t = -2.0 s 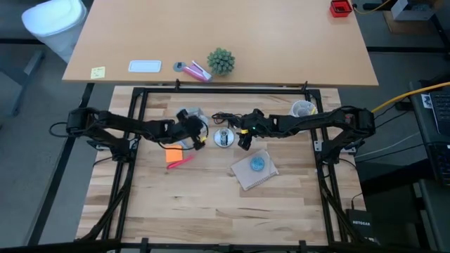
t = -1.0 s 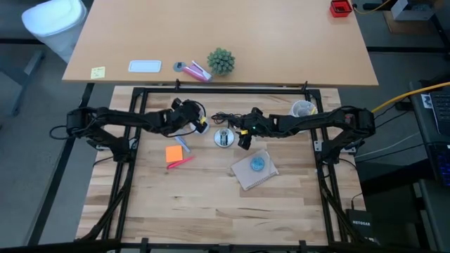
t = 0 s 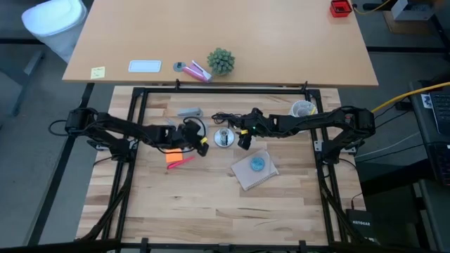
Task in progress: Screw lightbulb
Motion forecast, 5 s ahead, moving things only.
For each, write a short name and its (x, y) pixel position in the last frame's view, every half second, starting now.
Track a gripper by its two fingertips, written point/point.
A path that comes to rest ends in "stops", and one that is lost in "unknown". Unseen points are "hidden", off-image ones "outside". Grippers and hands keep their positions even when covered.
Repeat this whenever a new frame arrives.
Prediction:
white light bulb: (198, 128) (189, 133) (187, 133) (186, 134) (186, 133) (186, 131) (187, 130) (189, 128) (194, 123) (200, 119) (198, 114)
robot's left gripper: (206, 139)/(206, 139) (195, 152)/(195, 152) (197, 154)/(205, 152) (197, 150)/(205, 146) (193, 141)/(200, 136) (188, 135)/(196, 132) (189, 134)/(195, 132) (193, 133)/(199, 132) (203, 129)/(208, 129) (206, 120)/(212, 122) (203, 118)/(207, 122)
robot's right gripper: (236, 132)/(241, 123) (236, 133)/(240, 125) (236, 133)/(240, 125) (236, 133)/(240, 125) (236, 133)/(240, 125) (236, 134)/(240, 125) (236, 134)/(240, 125) (236, 133)/(240, 124) (238, 128)/(242, 118) (233, 121)/(237, 111) (234, 104)/(239, 94)

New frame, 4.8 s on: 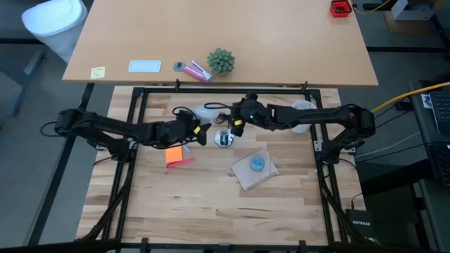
white light bulb: (203, 117) (191, 110) (178, 110) (184, 118) (195, 122) (203, 123) (210, 122) (221, 124) stops
robot's left gripper: (206, 120)/(211, 123) (191, 113)/(196, 118) (177, 114)/(183, 118) (187, 123)/(191, 126) (199, 125)/(203, 130) (208, 126)/(211, 131) (211, 124)/(215, 130) (224, 125)/(227, 131) stops
robot's right gripper: (229, 113)/(234, 104) (244, 96)/(249, 86) (271, 100)/(275, 91) (251, 122)/(256, 115) (238, 127)/(240, 119) (236, 140)/(238, 134) (235, 122)/(239, 114) (235, 122)/(239, 113) (234, 123)/(239, 114) (235, 121)/(240, 112) (241, 114)/(247, 106)

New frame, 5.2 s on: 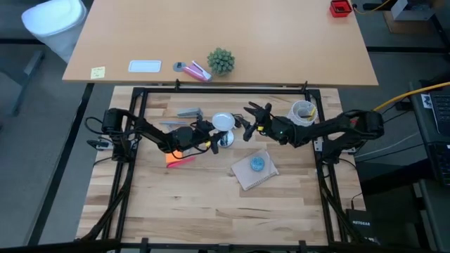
robot's right gripper: (238, 115)/(244, 108) (235, 117)/(241, 109) (238, 113)/(244, 106) (235, 118)/(240, 110) (234, 120)/(239, 111) (234, 121)/(239, 113) stops

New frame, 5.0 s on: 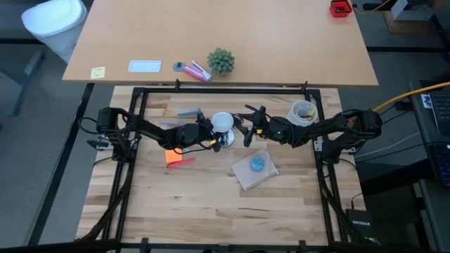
robot's right gripper: (234, 124)/(239, 115) (234, 124)/(238, 115) (234, 124)/(238, 115) (234, 124)/(239, 116) (234, 124)/(239, 116) (233, 122)/(238, 113) (225, 119)/(229, 110) (225, 120)/(227, 116) stops

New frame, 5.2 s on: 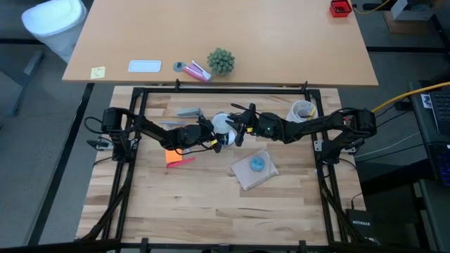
robot's left gripper: (224, 125)/(228, 131) (221, 126)/(227, 134) (219, 129)/(224, 136) (218, 135)/(220, 140) (218, 135)/(219, 136) (220, 133)/(220, 133) (216, 132)/(216, 132) (216, 130)/(216, 130) (215, 124)/(215, 124) (214, 121)/(214, 122) (215, 129)/(215, 129)

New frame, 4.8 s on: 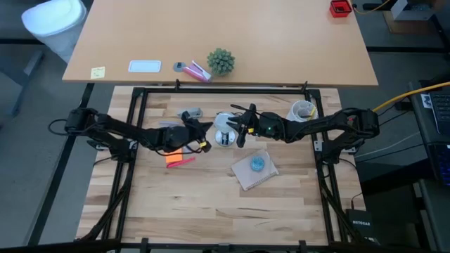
robot's left gripper: (213, 123)/(213, 123) (221, 133)/(221, 133) (221, 131)/(221, 131) (216, 125)/(216, 125) (213, 119)/(213, 119) (220, 133)/(220, 133) (224, 138)/(224, 138) (224, 131)/(224, 131) (219, 125)/(219, 125) (216, 119)/(216, 119) (215, 121)/(215, 121)

